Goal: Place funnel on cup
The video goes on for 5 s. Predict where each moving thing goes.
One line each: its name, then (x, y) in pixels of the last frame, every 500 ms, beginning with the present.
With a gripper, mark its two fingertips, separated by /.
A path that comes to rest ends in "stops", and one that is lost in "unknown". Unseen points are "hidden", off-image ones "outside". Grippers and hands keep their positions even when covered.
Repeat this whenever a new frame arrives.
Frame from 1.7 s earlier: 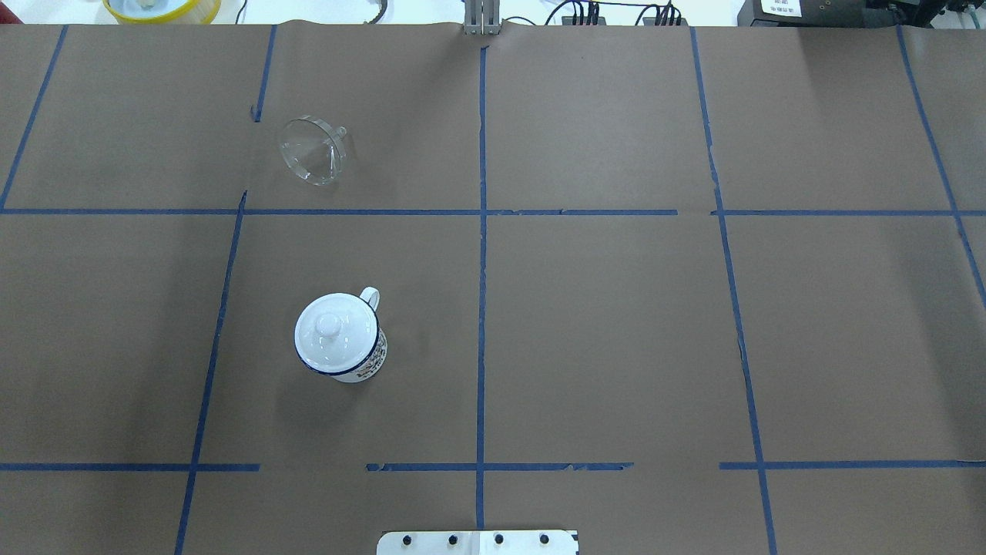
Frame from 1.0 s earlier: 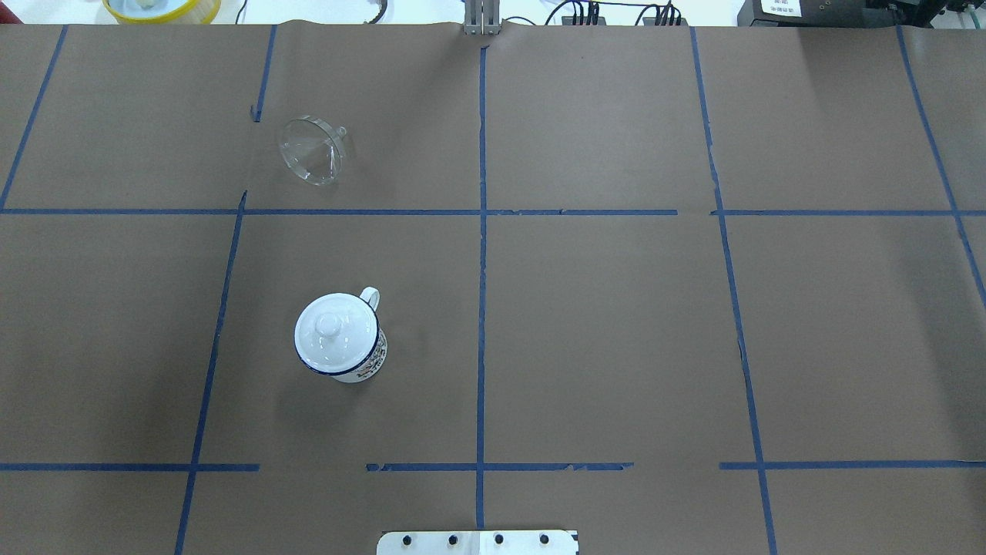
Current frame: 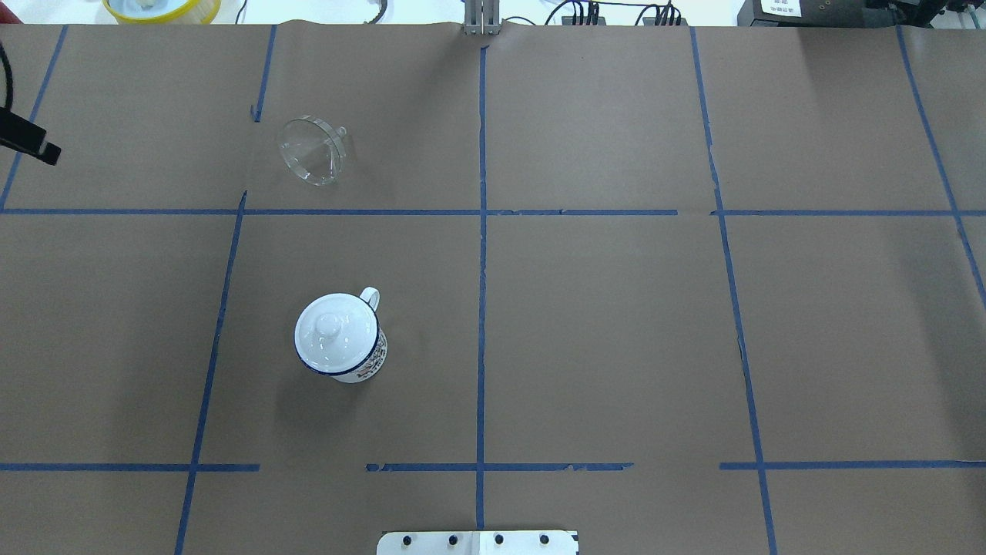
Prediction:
white round lid with knob: (336, 333) (336, 333) (336, 333) (336, 333) (336, 333) (336, 333) (336, 333) (332, 330) (319, 318) (282, 284) (248, 267)
robot's left gripper: outside/(55, 159) (132, 199)/(198, 208) (217, 255)/(282, 262) (271, 304)/(339, 305) (289, 316)/(350, 316) (300, 323)/(351, 322) (308, 324)/(348, 324) (317, 324)/(343, 323) (292, 301)/(320, 301) (234, 258)/(261, 262) (234, 255)/(258, 261)

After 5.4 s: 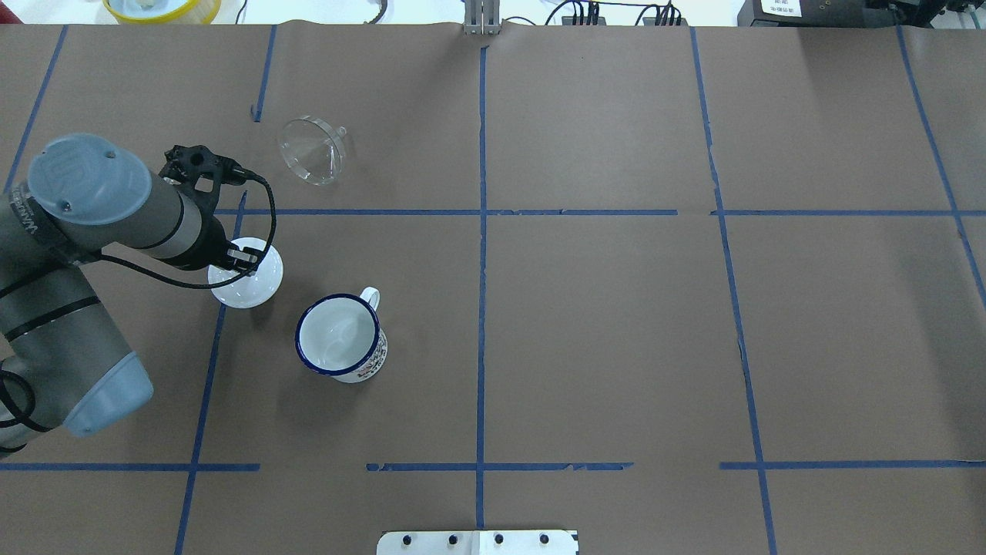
clear funnel: (314, 150) (314, 150) (314, 150) (314, 150) (314, 150) (314, 150) (314, 150) (314, 150) (317, 149) (326, 151) (307, 192)
robot's left gripper: (228, 263)/(250, 268) (230, 269)/(252, 275) (238, 270)/(261, 276) (234, 280)/(285, 291) (247, 242)/(306, 234) (266, 181)/(308, 144) (297, 153)/(327, 108) (311, 152)/(339, 109) (326, 140)/(337, 124) (344, 115)/(347, 111) (332, 111)/(336, 107)

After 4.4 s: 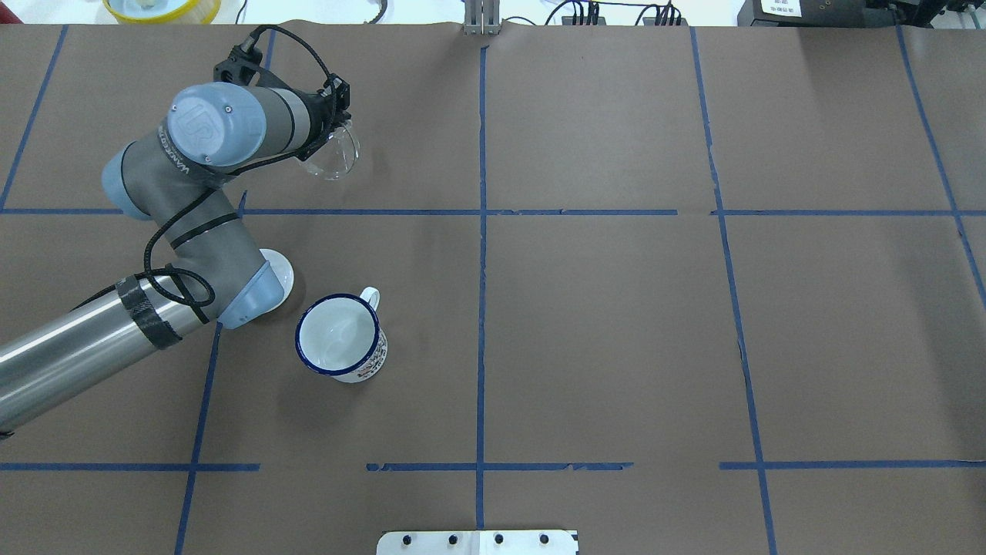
clear funnel: (328, 146) (309, 188) (291, 229) (272, 271) (295, 319) (304, 325) (314, 326) (331, 331) stops
robot's left gripper: (342, 119)/(345, 115) (336, 108)/(339, 104) (293, 141)/(299, 138) (310, 246)/(316, 244) (342, 316)/(349, 316) (346, 317)/(352, 317) (351, 318)/(357, 317) (334, 327)/(384, 324) (328, 319)/(401, 314) (320, 258)/(393, 250) (219, 158)/(288, 162)

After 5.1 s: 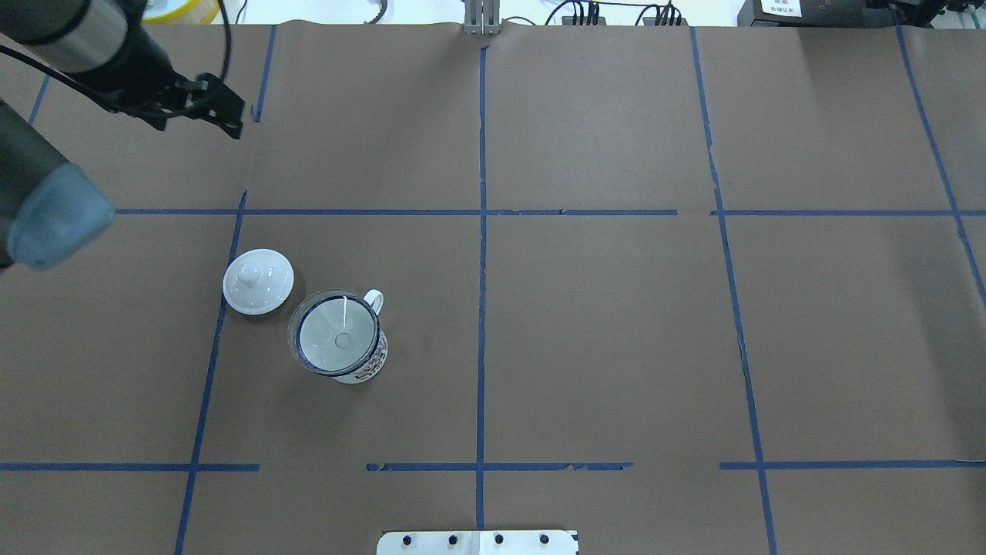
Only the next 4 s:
robot's left gripper: (164, 123)/(233, 132) outside outside outside stops

